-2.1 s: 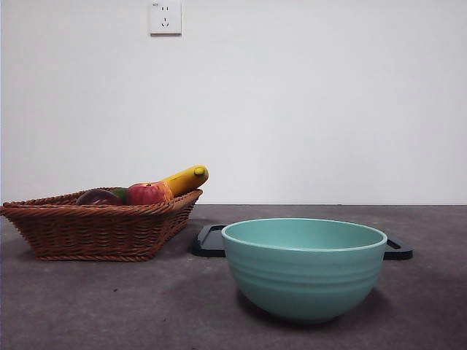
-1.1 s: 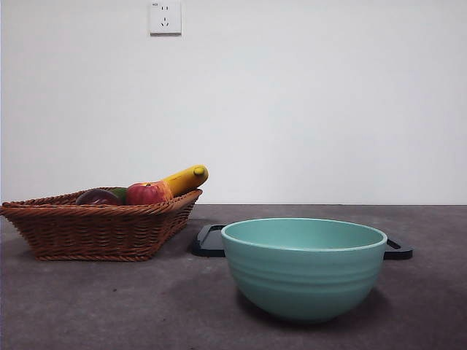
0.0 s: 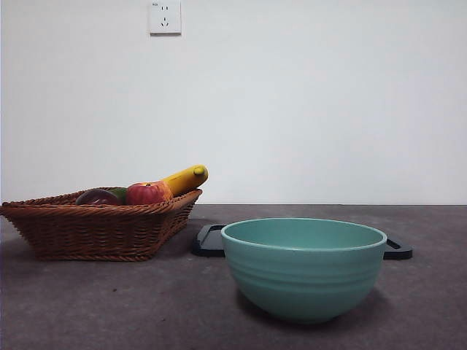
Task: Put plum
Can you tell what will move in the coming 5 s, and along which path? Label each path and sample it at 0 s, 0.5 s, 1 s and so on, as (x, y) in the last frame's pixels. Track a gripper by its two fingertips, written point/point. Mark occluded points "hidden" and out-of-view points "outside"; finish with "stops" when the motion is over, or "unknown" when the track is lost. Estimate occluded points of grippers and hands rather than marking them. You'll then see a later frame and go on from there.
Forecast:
dark red plum: (98, 210) (98, 210) (98, 210) (98, 210) (98, 210) (98, 210) (98, 210) (97, 208) (95, 200) (184, 75) (269, 161)
left gripper: outside outside (0, 15)/(5, 10) (0, 22)/(17, 7) (16, 59)/(61, 42) (66, 151)/(116, 137) (75, 206)/(122, 205) (76, 214)/(120, 213) (73, 203)/(117, 204) (168, 90)/(206, 65) (249, 166)/(294, 157)

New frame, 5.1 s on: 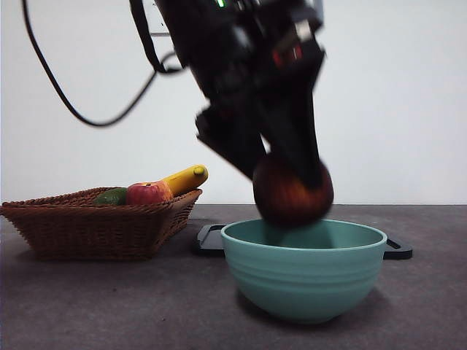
dark red plum: (293, 190) (303, 257) (309, 257) (309, 257) (309, 257) (309, 257) (309, 257) (309, 257) (310, 257) (281, 173) (288, 199)
teal bowl: (304, 270) (304, 270) (304, 270) (304, 270) (304, 270) (304, 270) (304, 270) (304, 270) (306, 270) (275, 179) (283, 205)
left gripper: (271, 191)/(318, 188) (281, 259)/(330, 266) (274, 216)/(329, 224) (218, 85)/(250, 60) (77, 39)/(51, 0) (41, 70)/(3, 24) stops
right gripper: outside outside outside outside outside outside outside (341, 214)/(390, 228) (345, 252)/(358, 250) (311, 167)/(321, 169) (314, 197)/(321, 198)

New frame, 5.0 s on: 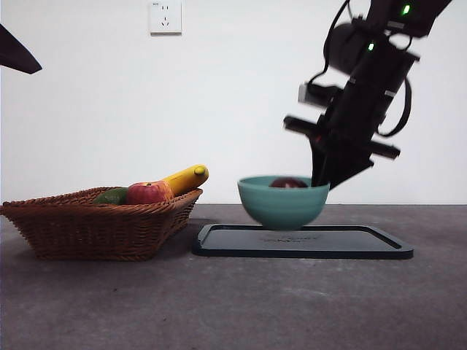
dark red plum: (288, 197) (289, 213) (289, 213) (289, 213) (289, 213) (289, 213) (289, 213) (289, 213) (289, 213) (289, 213) (296, 167)
teal bowl: (283, 203) (285, 221) stops
left gripper: (40, 70)/(0, 26) (40, 70)/(0, 26) (40, 70)/(0, 26) (40, 70)/(0, 26) (40, 70)/(0, 26) (86, 43)/(53, 6) (170, 78)/(174, 50) (251, 136)/(293, 118) (268, 199)/(311, 195) (277, 212)/(316, 209) (283, 164)/(318, 161)
right gripper: (314, 194)/(321, 195) (313, 180)/(334, 183) (365, 36)/(387, 40) (405, 15)/(426, 30) (437, 33)/(459, 63) (437, 33)/(459, 63) (437, 33)/(459, 63) (437, 33)/(459, 63) (437, 33)/(459, 63) (436, 32)/(458, 62) (433, 31)/(455, 61)

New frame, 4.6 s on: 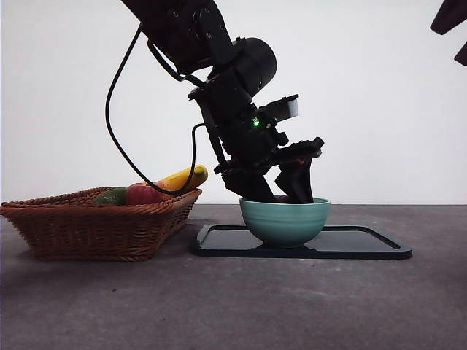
dark red plum: (290, 213) (296, 153) (191, 67) (104, 35) (91, 182) (98, 207) (98, 211) stops
left gripper: (279, 211)/(314, 209) (282, 149)/(317, 146) (176, 65)/(211, 64) (89, 34)/(124, 34) (82, 174)/(116, 174) (92, 201)/(128, 205) (89, 210)/(121, 211) (80, 153)/(119, 147) (62, 91)/(69, 65) (33, 54)/(0, 7) (24, 57)/(0, 11)
right gripper: (434, 31)/(456, 61) (433, 31)/(455, 61) (434, 33)/(457, 62) (435, 34)/(458, 63) (435, 34)/(458, 63) (435, 34)/(457, 63) (432, 30)/(455, 60) (430, 29)/(453, 59) (425, 25)/(448, 56) (419, 20)/(443, 52) (410, 23)/(438, 53)

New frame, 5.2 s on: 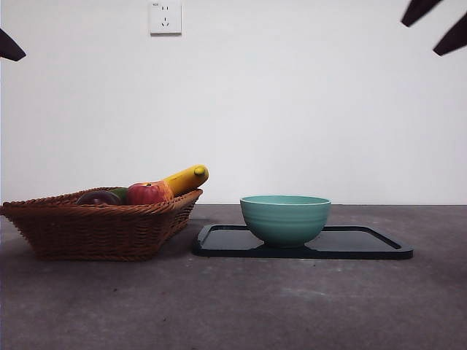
teal bowl: (285, 221) (285, 221) (285, 221) (286, 215) (304, 112) (323, 88) (314, 209) (307, 265) (301, 270) stops
right gripper: (404, 24)/(436, 53) (338, 101)/(373, 115) (310, 194)/(341, 202) (317, 202)/(325, 204) (337, 102)/(346, 105) (365, 72)/(381, 75) (348, 187)/(364, 188) (342, 242)/(357, 241) (333, 197)/(357, 200) (336, 78)/(367, 92) (355, 0)/(378, 26)

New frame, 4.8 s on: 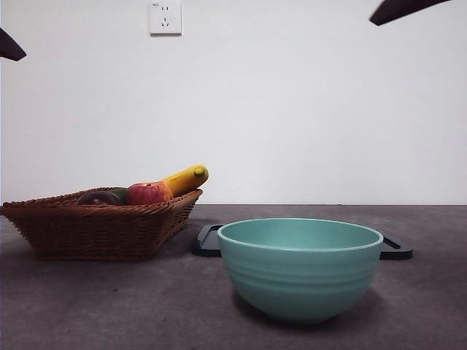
left gripper: (25, 56)/(0, 11) (25, 56)/(0, 11) (27, 50)/(8, 12) (34, 26)/(38, 17) (34, 26)/(38, 18) (35, 25)/(39, 18) outside outside outside outside outside
right gripper: (347, 0)/(373, 23) (365, 0)/(385, 30) (379, 1)/(392, 31) (378, 7)/(384, 15) stops

